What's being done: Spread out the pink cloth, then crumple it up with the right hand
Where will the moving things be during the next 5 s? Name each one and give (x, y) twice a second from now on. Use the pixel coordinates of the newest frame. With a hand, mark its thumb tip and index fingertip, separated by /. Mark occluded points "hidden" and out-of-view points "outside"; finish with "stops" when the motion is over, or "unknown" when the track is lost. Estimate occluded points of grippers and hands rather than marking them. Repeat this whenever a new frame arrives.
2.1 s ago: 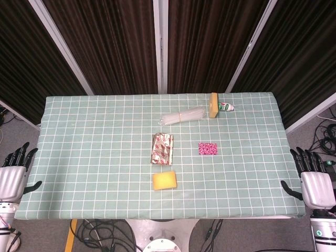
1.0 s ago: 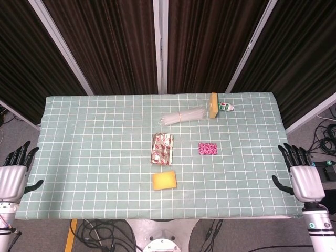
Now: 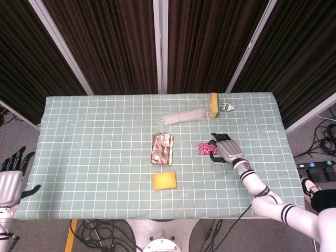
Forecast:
pink patterned cloth piece: (208, 149) (208, 149) (209, 156) (211, 167) stops
pink patterned cloth piece: hidden hidden (208, 152) (208, 154) (208, 154) (211, 154) (224, 157) (231, 159) stops
right robot hand: (211, 152)/(209, 143) (207, 154)/(205, 145) (209, 162)/(207, 153) (212, 174)/(209, 164) (209, 162)/(207, 152) (209, 163)/(208, 153) (222, 164)/(221, 154) (226, 163)/(225, 151) (219, 157)/(216, 139) (214, 155)/(208, 140) (211, 156)/(206, 141)

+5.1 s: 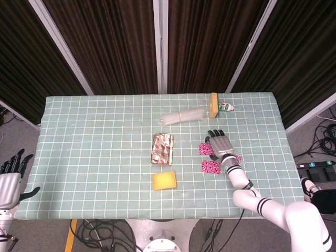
pink patterned cloth piece: (208, 149) (208, 149) (207, 148) (209, 149) (211, 166) stops
right robot hand: (211, 156)/(206, 141) (209, 156)/(204, 142) (208, 155)/(204, 141) (211, 155)/(207, 142) (215, 172)/(211, 159) (212, 172)/(208, 159) (211, 173)/(207, 159) (212, 173)/(208, 159) (213, 174)/(209, 159) (214, 173)/(209, 155) (230, 168)/(230, 152)

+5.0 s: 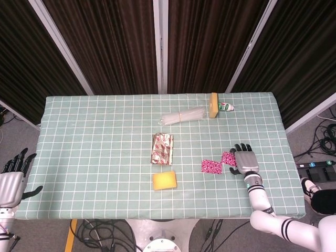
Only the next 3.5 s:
pink patterned cloth piece: (231, 159) (231, 159) (231, 160) (227, 159) (216, 162) (211, 167) stops
right robot hand: (230, 168)/(230, 152) (230, 166)/(231, 151) (229, 167)/(230, 152) (226, 166)/(226, 151) (217, 169)/(215, 154) (212, 174)/(209, 159) (213, 175)/(209, 160) (217, 172)/(213, 154)

